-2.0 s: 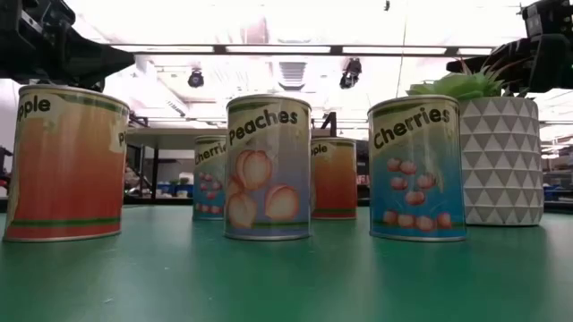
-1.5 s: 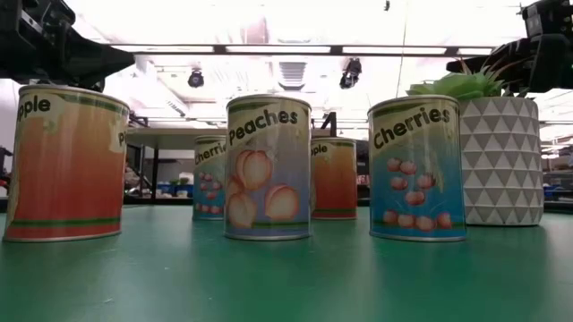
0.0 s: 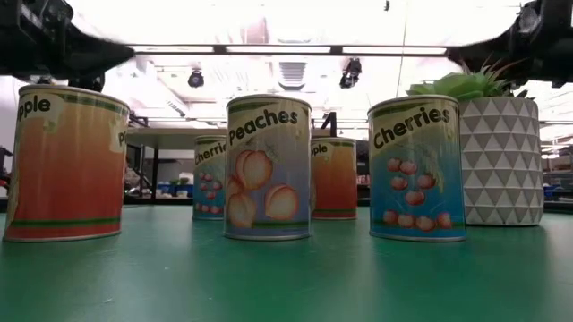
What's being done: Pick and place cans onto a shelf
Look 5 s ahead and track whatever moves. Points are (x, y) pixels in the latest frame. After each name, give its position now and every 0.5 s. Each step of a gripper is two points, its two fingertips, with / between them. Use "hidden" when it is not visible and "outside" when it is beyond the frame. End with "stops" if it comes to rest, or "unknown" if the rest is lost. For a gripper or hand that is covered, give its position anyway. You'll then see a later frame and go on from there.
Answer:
robot's left gripper: (132, 49)/(132, 49) outside outside outside (78, 111)/(78, 111) (93, 104)/(98, 101) (77, 115)/(108, 111) (79, 123)/(110, 122) (96, 122)/(117, 116) (93, 144)/(98, 146) (105, 128)/(105, 128)
robot's right gripper: (443, 63)/(443, 63) (449, 30)/(449, 31) outside outside outside outside outside outside outside outside outside

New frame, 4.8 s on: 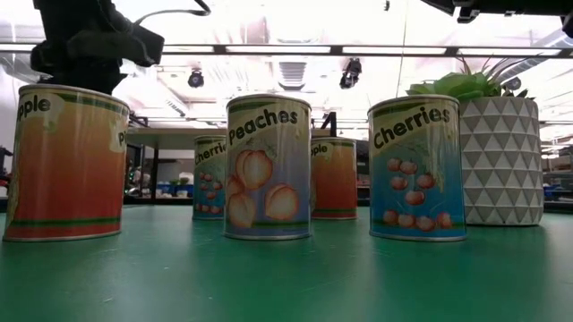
green fruit can: hidden hidden (168, 58) (178, 75) (175, 96) (177, 104) (178, 105) (178, 105) (176, 105) (171, 104) (167, 103)
robot's left gripper: (97, 143)/(97, 143) (119, 100)/(119, 100) (156, 31)/(156, 31) (187, 40)/(187, 40) (182, 72)/(182, 72) (188, 84)/(188, 84) (188, 76)/(193, 80) (183, 65)/(183, 65) (181, 83)/(181, 83) (166, 88)/(166, 88) (169, 82)/(169, 82)
robot's right gripper: outside outside outside outside (405, 1)/(405, 1) stops

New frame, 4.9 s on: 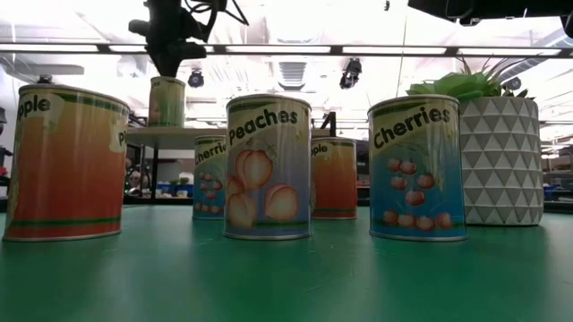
blue cherries can: (219, 178) (219, 178) (219, 178) (219, 178) (219, 178) (219, 178) (219, 178) (219, 178) (215, 178) (219, 177) (217, 138)
robot's left gripper: (168, 85)/(168, 85) (197, 41)/(197, 41) (190, 41)/(190, 41) (185, 58)/(185, 58) (175, 17)/(175, 17) (158, 14)/(158, 14) stops
robot's right gripper: (405, 2)/(405, 2) (405, 2)/(405, 2) (405, 2)/(405, 2) outside (340, 5)/(340, 5) (287, 48)/(287, 48) (237, 92)/(237, 92) (224, 110)/(224, 112) (220, 154)/(219, 151) (217, 140)/(217, 140) (221, 95)/(221, 95)

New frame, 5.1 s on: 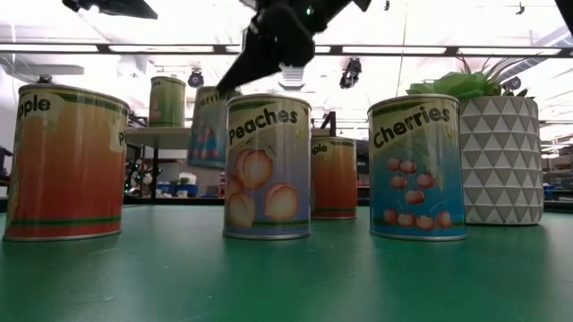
blue cherries can: (216, 129) (226, 56) (229, 87) (230, 107) (232, 108) (232, 108) (224, 106) (212, 103) stops
robot's left gripper: (155, 15)/(155, 15) outside stops
robot's right gripper: (222, 82)/(222, 82) (233, 20)/(233, 20) (232, 64)/(232, 64) (230, 79)/(230, 79) (228, 72)/(229, 71) (261, 68)/(261, 68) (255, 105)/(255, 105) (240, 89)/(240, 89) (221, 57)/(221, 57) (217, 79)/(217, 79) (219, 69)/(219, 69)

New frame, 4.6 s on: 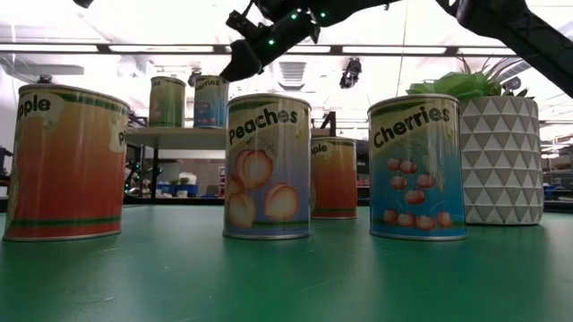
blue cherries can: (211, 102) (212, 103) (212, 105) (211, 108) (211, 111) (210, 112) (210, 112) (210, 112) (202, 112) (194, 112) (185, 112)
robot's left gripper: outside outside outside outside outside outside (209, 52)/(209, 52) (214, 94)/(214, 94) (206, 96)/(206, 96) (191, 97)/(191, 97) (180, 98)/(180, 98)
robot's right gripper: (218, 81)/(218, 81) (218, 63)/(218, 63) (212, 86)/(212, 86) (215, 86)/(215, 86) (240, 63)/(240, 63) (266, 33)/(266, 33) (298, 5)/(298, 5) outside stops

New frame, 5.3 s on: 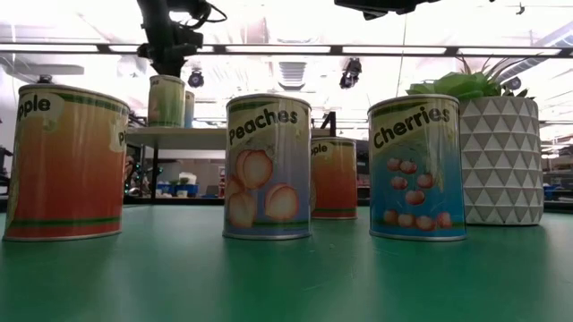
orange pineapple can: (330, 178) (330, 178) (330, 178) (330, 178) (330, 178) (323, 174) (319, 178) (322, 192) (330, 192) (321, 192) (320, 191)
robot's left gripper: (175, 93)/(175, 93) (192, 63)/(192, 63) outside outside outside stops
robot's right gripper: outside outside (332, 7)/(332, 7) (333, 57)/(333, 57) (352, 118)/(351, 120) (341, 134)/(343, 135) (339, 141)/(340, 142) (341, 156)/(333, 150) (347, 174)/(339, 166) (339, 171)/(339, 171) (323, 152)/(323, 152)

